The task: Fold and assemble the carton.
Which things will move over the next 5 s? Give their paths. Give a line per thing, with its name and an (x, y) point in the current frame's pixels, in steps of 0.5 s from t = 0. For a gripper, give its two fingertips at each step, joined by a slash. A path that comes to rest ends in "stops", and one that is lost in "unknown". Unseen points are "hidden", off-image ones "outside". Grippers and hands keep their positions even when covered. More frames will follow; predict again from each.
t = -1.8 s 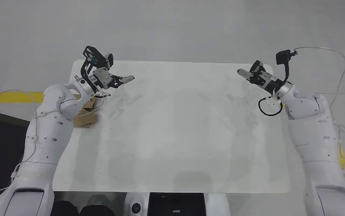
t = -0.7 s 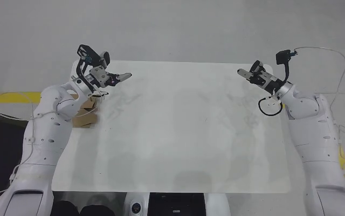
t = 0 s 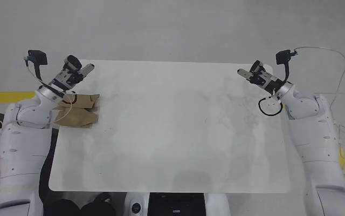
brown cardboard carton: (74, 110) (74, 110) (74, 110) (74, 110) (74, 110) (74, 110) (75, 108) (73, 97) (76, 80) (86, 63) (117, 56)
robot's left gripper: (76, 59)/(93, 66) (61, 64)/(74, 65) (60, 66)/(73, 66) (34, 84)/(42, 76) (27, 97)/(42, 86) (47, 107)/(58, 95) (59, 97)/(59, 95) (54, 82)/(54, 82) (49, 65)/(49, 65) (64, 40)/(64, 40) (95, 28)/(95, 28)

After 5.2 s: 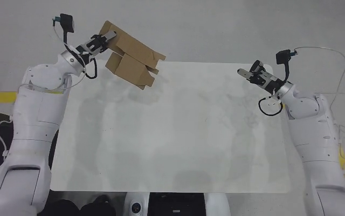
brown cardboard carton: (131, 56) (164, 76) (167, 98) (166, 114) (164, 120) (164, 120) (167, 114) (171, 104) (175, 94) (179, 88) (181, 83)
robot's left gripper: (116, 32)/(116, 32) (154, 52)/(154, 52) (167, 75)/(167, 75) (169, 91)/(169, 91) (170, 96)/(170, 96) (170, 95)/(170, 95) (170, 95)/(170, 96) (168, 89)/(168, 91) (149, 63)/(147, 62) (148, 75)/(150, 74) (158, 88)/(161, 88)
robot's right gripper: (238, 72)/(250, 64) (238, 72)/(250, 64) (232, 77)/(243, 69) (213, 87)/(212, 79) (195, 100)/(192, 91) (183, 110)/(179, 100) (173, 112)/(172, 107) (171, 108)/(171, 108) (184, 88)/(184, 88) (205, 72)/(205, 72) (201, 71)/(201, 71)

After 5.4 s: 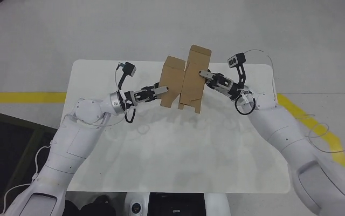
brown cardboard carton: (184, 79) (178, 83) (173, 86) (171, 91) (168, 95) (169, 100) (171, 103) (174, 107) (176, 103) (179, 94) (181, 86)
robot's left gripper: (166, 89)/(168, 88) (166, 87)/(166, 87) (154, 96)/(154, 96) (153, 105)/(153, 105) (152, 104)/(152, 104) (150, 100)/(150, 100) (155, 108)/(155, 108) (157, 110)/(158, 110) (156, 111)/(156, 111) (150, 95)/(147, 90) (152, 88)/(147, 77)
robot's right gripper: (199, 72)/(199, 72) (201, 71)/(197, 73) (210, 80)/(201, 82) (208, 87)/(200, 88) (208, 87)/(200, 88) (206, 86)/(200, 88) (205, 90)/(200, 90) (196, 98)/(193, 96) (190, 99)/(190, 99) (200, 87)/(200, 87) (197, 83)/(197, 83)

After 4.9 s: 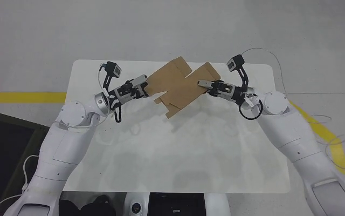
brown cardboard carton: (181, 86) (180, 87) (180, 87) (180, 89) (177, 97) (175, 106) (172, 112) stops
robot's left gripper: (151, 88)/(145, 77) (156, 90)/(152, 78) (160, 85)/(158, 79) (157, 81)/(157, 81) (152, 90)/(152, 90) (153, 100)/(153, 100) (154, 101)/(154, 101) (154, 101)/(154, 101) (154, 100)/(154, 100) (154, 101)/(154, 100) (156, 102)/(156, 102)
robot's right gripper: (198, 82)/(197, 82) (198, 84)/(198, 84) (197, 85)/(197, 85) (202, 83)/(200, 86) (208, 101)/(205, 96) (199, 114)/(195, 108) (198, 118)/(194, 112) (198, 119)/(194, 112) (197, 120)/(193, 112) (197, 117)/(194, 112) (196, 119)/(191, 114)

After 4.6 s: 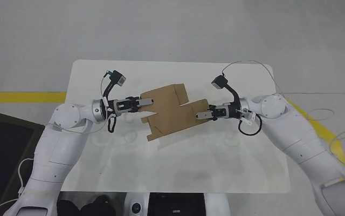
brown cardboard carton: (172, 112) (173, 113) (172, 113) (173, 113) (175, 110) (175, 108) (170, 111) (169, 110) (170, 109) (170, 110) (164, 109)
robot's left gripper: (154, 101)/(154, 101) (156, 102)/(156, 102) (156, 103)/(156, 103) (154, 102)/(154, 101) (150, 104)/(146, 99) (149, 101)/(142, 94) (152, 99)/(146, 90) (152, 100)/(146, 91) (153, 98)/(153, 95) (153, 98)/(153, 97) (150, 97)/(150, 97)
robot's right gripper: (198, 117)/(194, 112) (194, 120)/(190, 115) (188, 121)/(187, 119) (187, 120)/(187, 120) (189, 117)/(189, 117) (189, 115)/(189, 115) (184, 118)/(184, 118) (183, 118)/(183, 118) (184, 117)/(184, 117) (184, 117)/(184, 117) (193, 105)/(193, 105)

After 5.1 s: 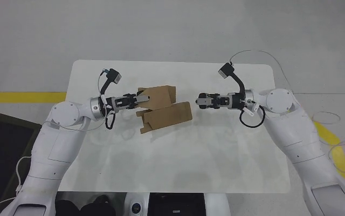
brown cardboard carton: (162, 109) (165, 113) (168, 118) (172, 114) stops
robot's left gripper: (150, 97)/(150, 97) (155, 103)/(155, 103) (159, 107)/(159, 107) (157, 105)/(157, 105) (159, 107)/(159, 107) (158, 107)/(158, 107) (158, 107)/(156, 106) (155, 108)/(142, 101) (159, 107)/(146, 99) (161, 108)/(151, 100) (152, 104)/(139, 96)
robot's right gripper: (197, 102)/(197, 101) (188, 111)/(183, 107) (185, 108)/(177, 107) (180, 105)/(173, 107) (176, 106)/(171, 107) (169, 110)/(167, 110) (167, 110)/(167, 110) (167, 109)/(167, 109) (163, 111)/(163, 111) (162, 113)/(162, 112) (165, 112)/(165, 112)

